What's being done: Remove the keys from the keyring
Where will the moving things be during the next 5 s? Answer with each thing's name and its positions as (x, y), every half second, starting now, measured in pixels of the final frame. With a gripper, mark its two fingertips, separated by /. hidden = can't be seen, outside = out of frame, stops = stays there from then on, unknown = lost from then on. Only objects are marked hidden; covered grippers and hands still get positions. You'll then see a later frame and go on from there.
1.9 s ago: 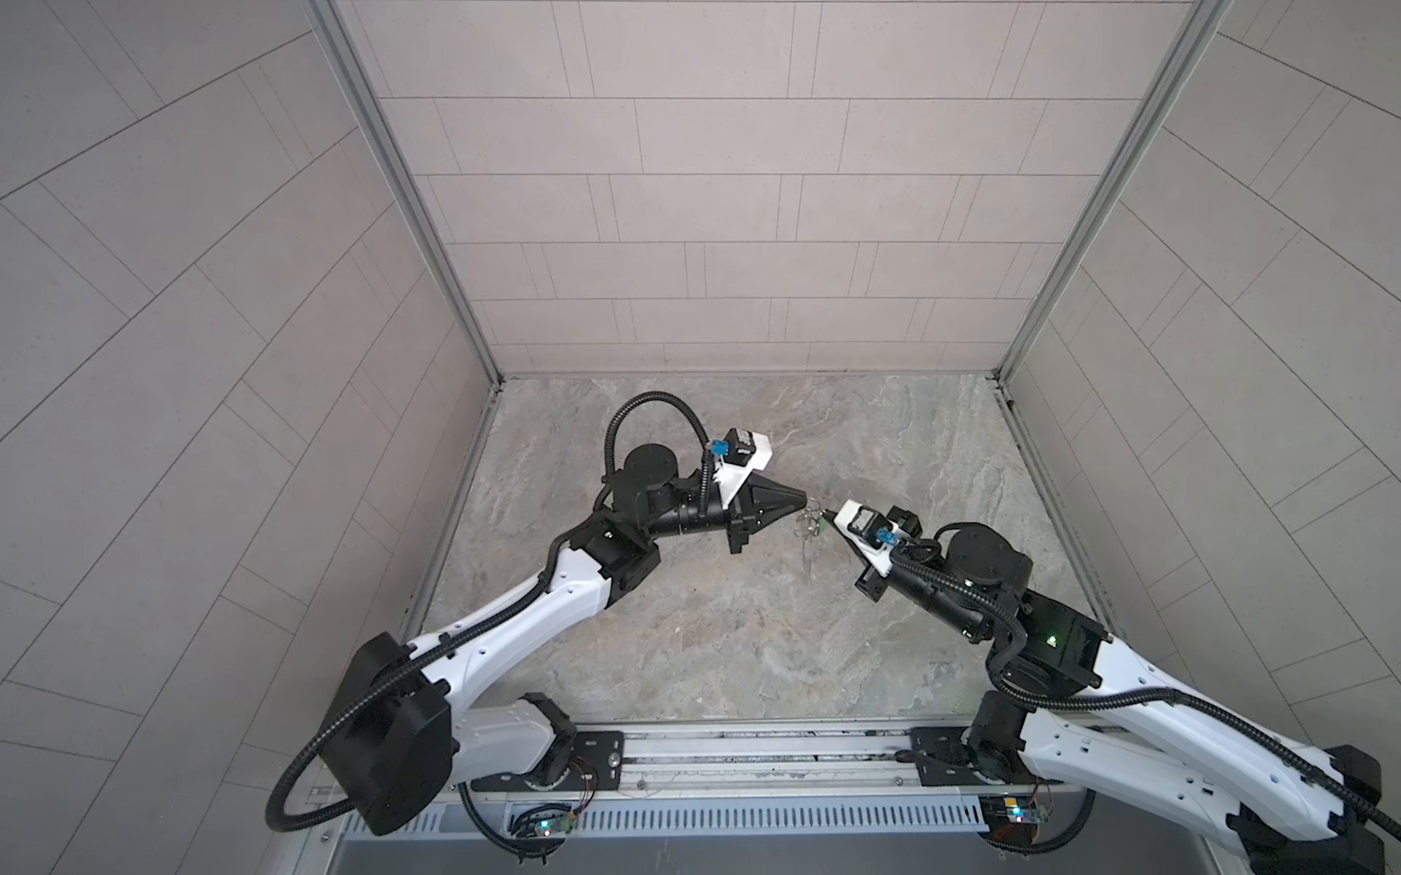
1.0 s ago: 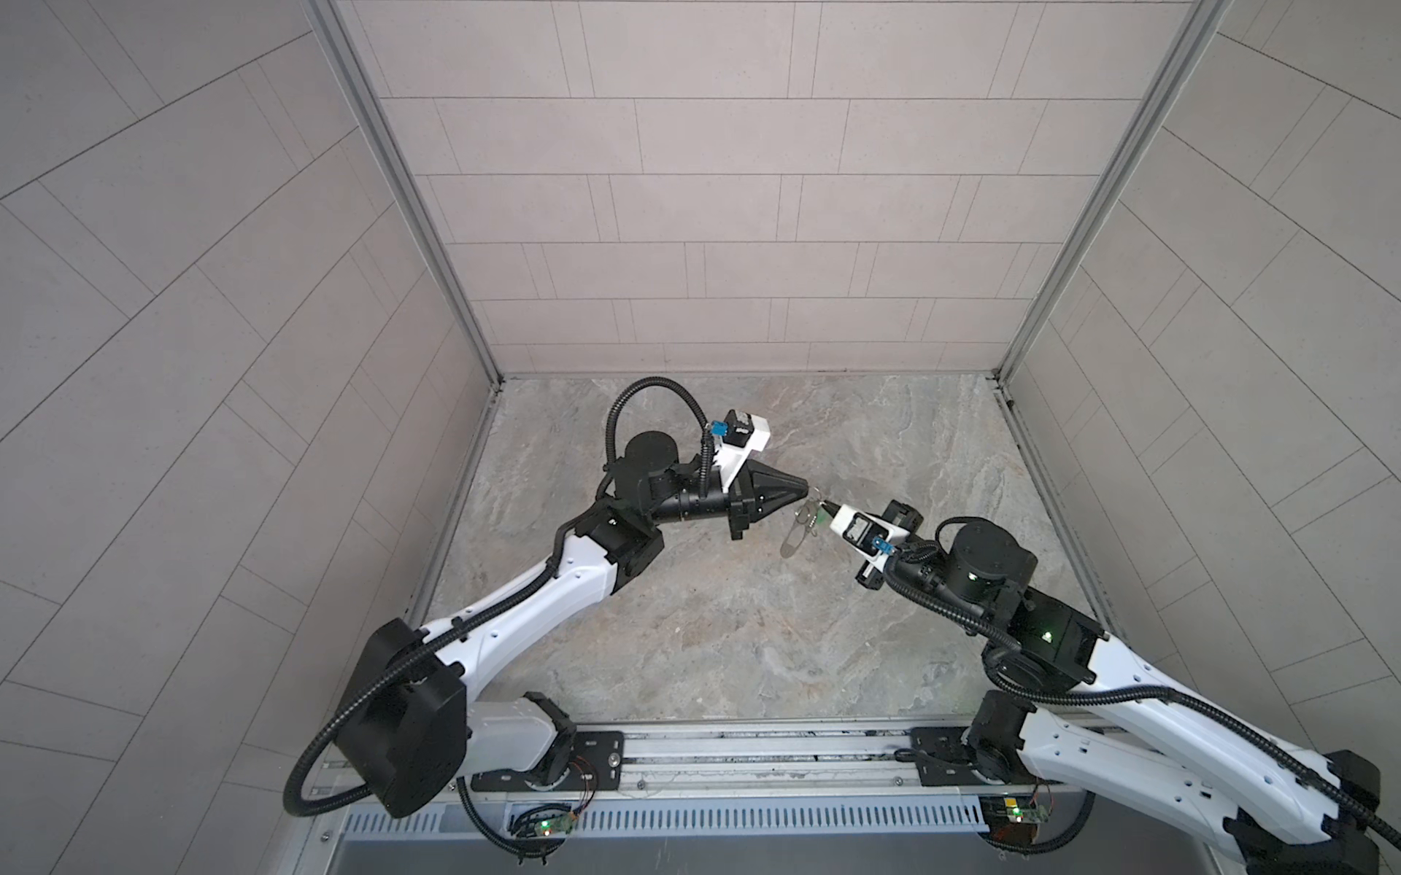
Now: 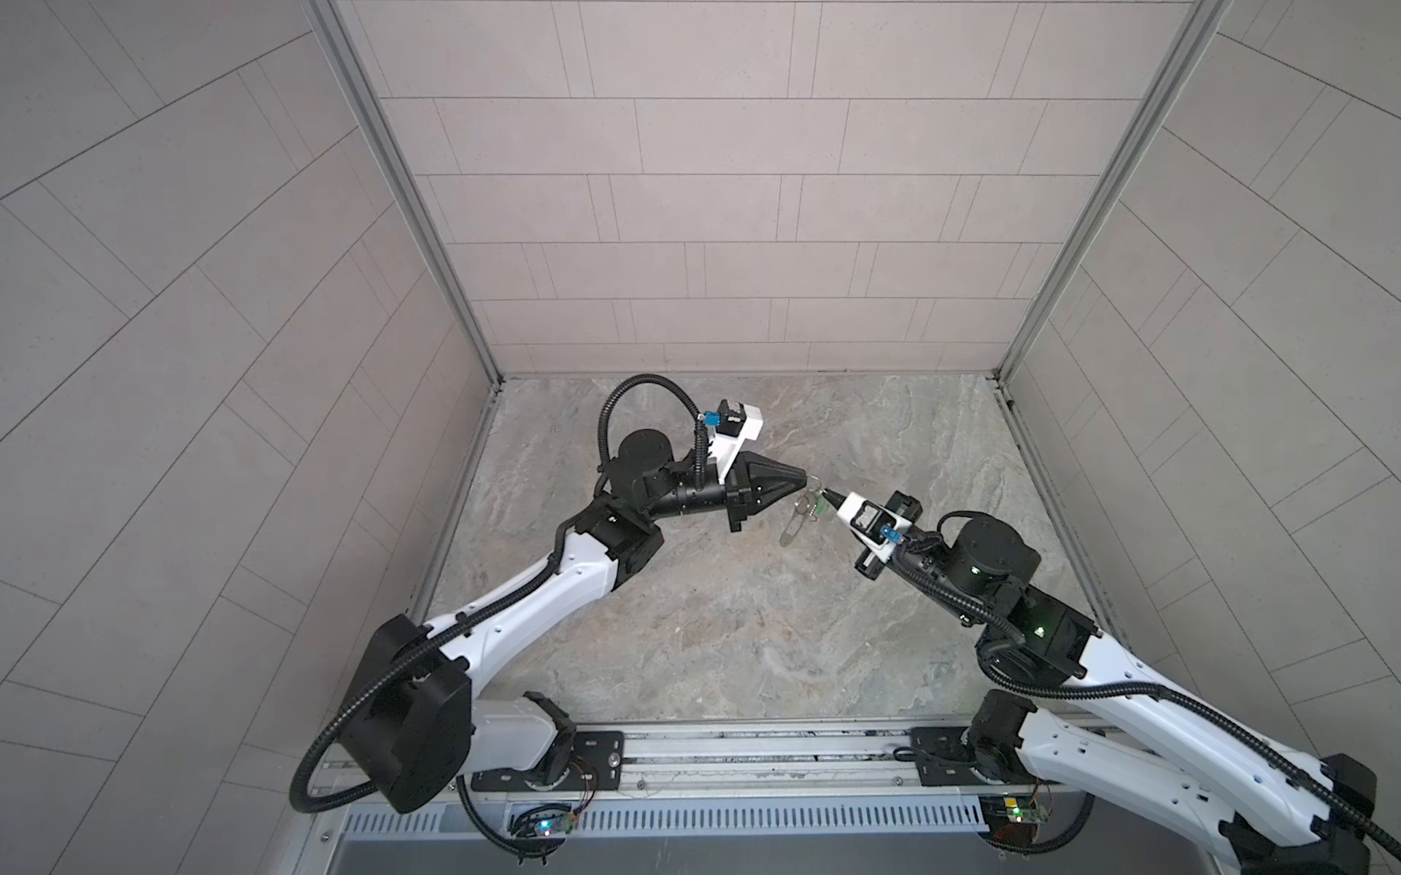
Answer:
large metal keyring: (799, 518) (799, 526) (799, 534) (798, 543) (788, 561) (779, 575) (777, 571) (771, 571) (761, 582) (754, 582) (747, 585)
green-headed key: (823, 507) (818, 515) (812, 523) (807, 531) (799, 547) (792, 559) (790, 556) (786, 556) (781, 565) (774, 569) (767, 576)
left gripper: (808, 477)/(808, 481) (797, 477)/(799, 491) (786, 477)/(791, 502) (774, 480)/(783, 513) (770, 506)/(776, 538) (767, 526)/(772, 556) (773, 521)/(777, 549) (779, 529)/(781, 553) (772, 547)/(776, 567) (755, 553)/(760, 569) (743, 561)/(749, 577)
right gripper: (823, 488)/(821, 492) (818, 496)/(816, 500) (814, 503)/(812, 508) (806, 512)/(804, 516) (796, 529)/(795, 533) (788, 542)/(788, 547) (788, 543)/(788, 547) (784, 545)/(784, 549) (774, 549)/(774, 554) (765, 551)/(765, 555) (756, 558)/(756, 563)

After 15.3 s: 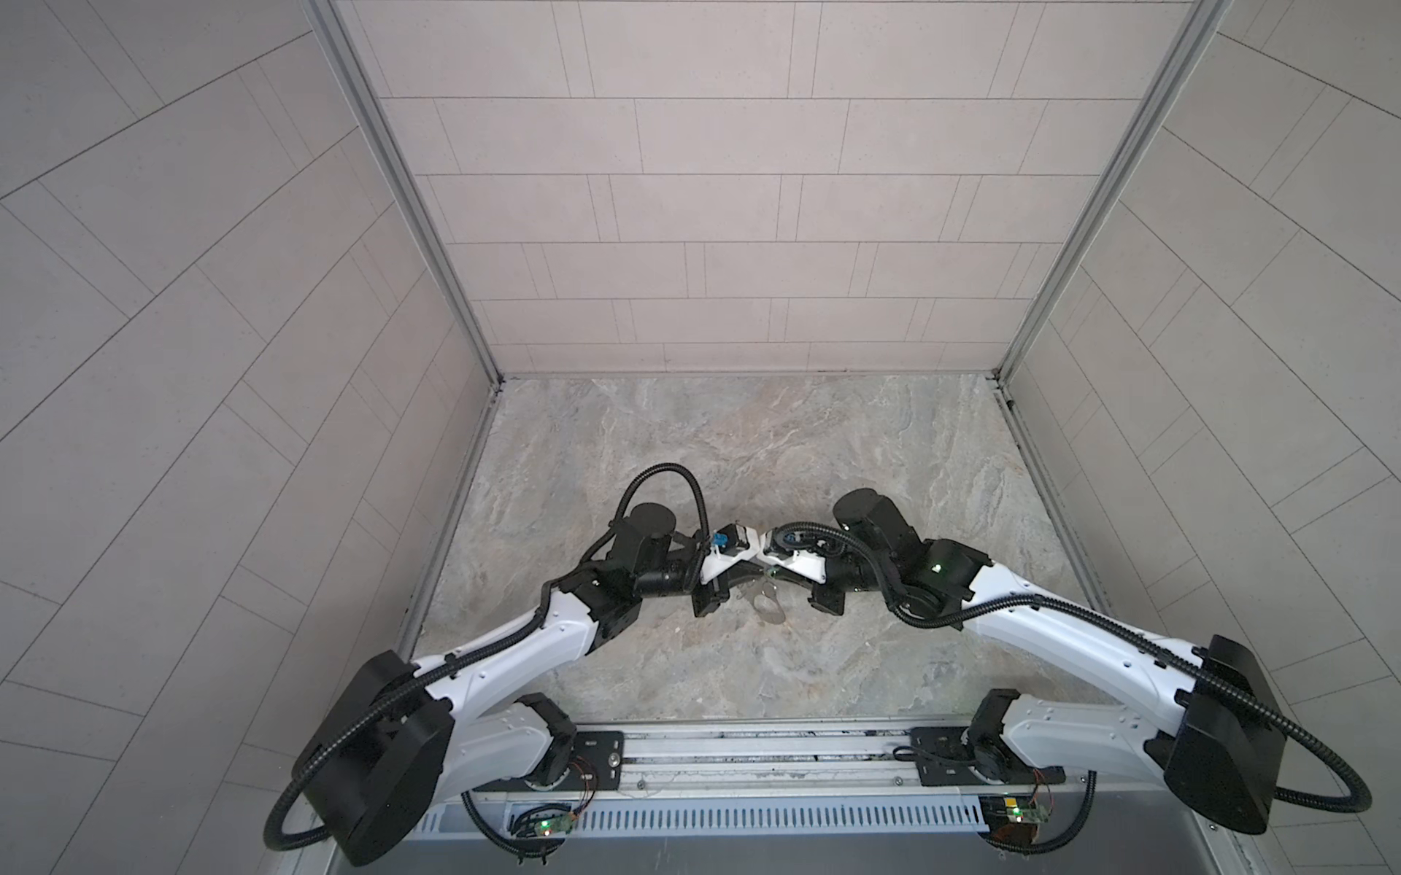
right gripper: (771, 571)/(771, 575) (773, 569)/(773, 573) (771, 562)/(771, 567) (768, 560)/(768, 564) (769, 558)/(769, 562) (771, 558)/(771, 562) (773, 559)/(773, 563) (776, 560)/(776, 564) (777, 561)/(778, 566) (783, 563)/(783, 570) (802, 558)/(795, 576)

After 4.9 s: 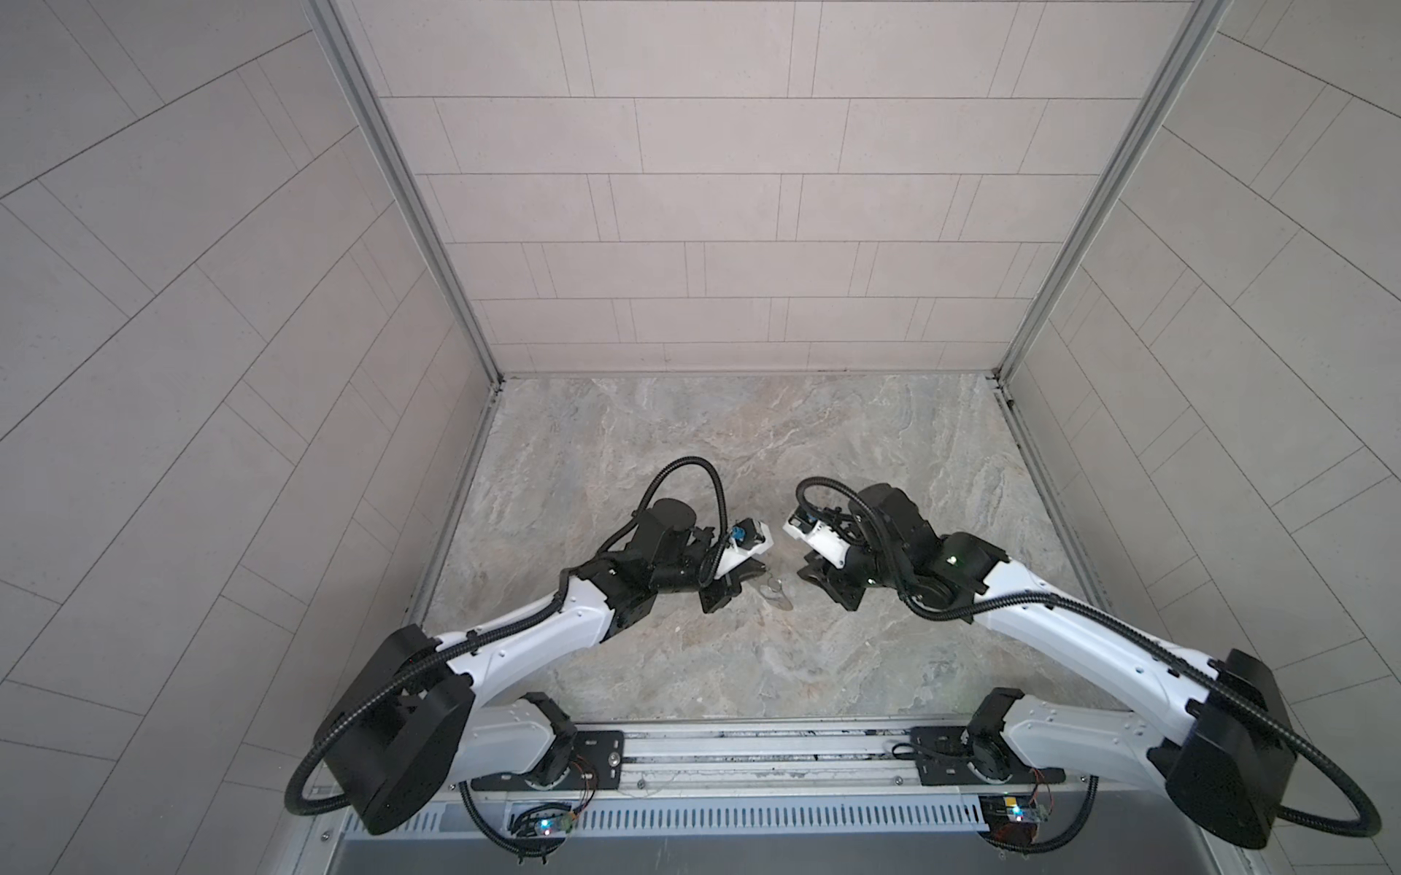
right gripper: (806, 556)/(797, 573) (788, 567)/(786, 586) (782, 570)/(780, 588) (780, 570)/(778, 585) (781, 569)/(779, 580) (779, 574)/(779, 581) stops

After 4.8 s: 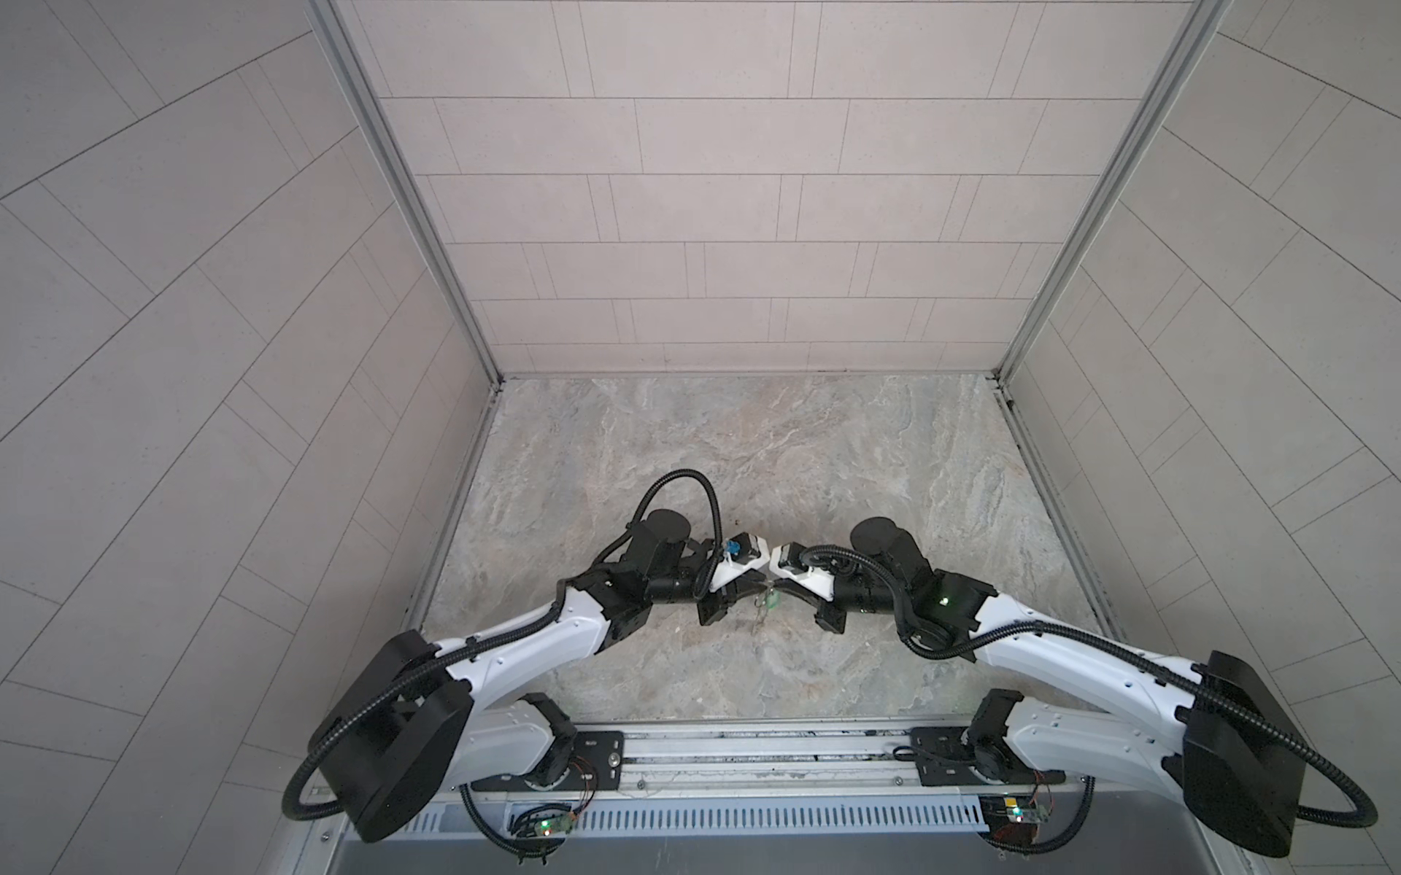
green-headed key: (764, 602) (768, 595) (768, 595) (772, 588) (778, 578) stops

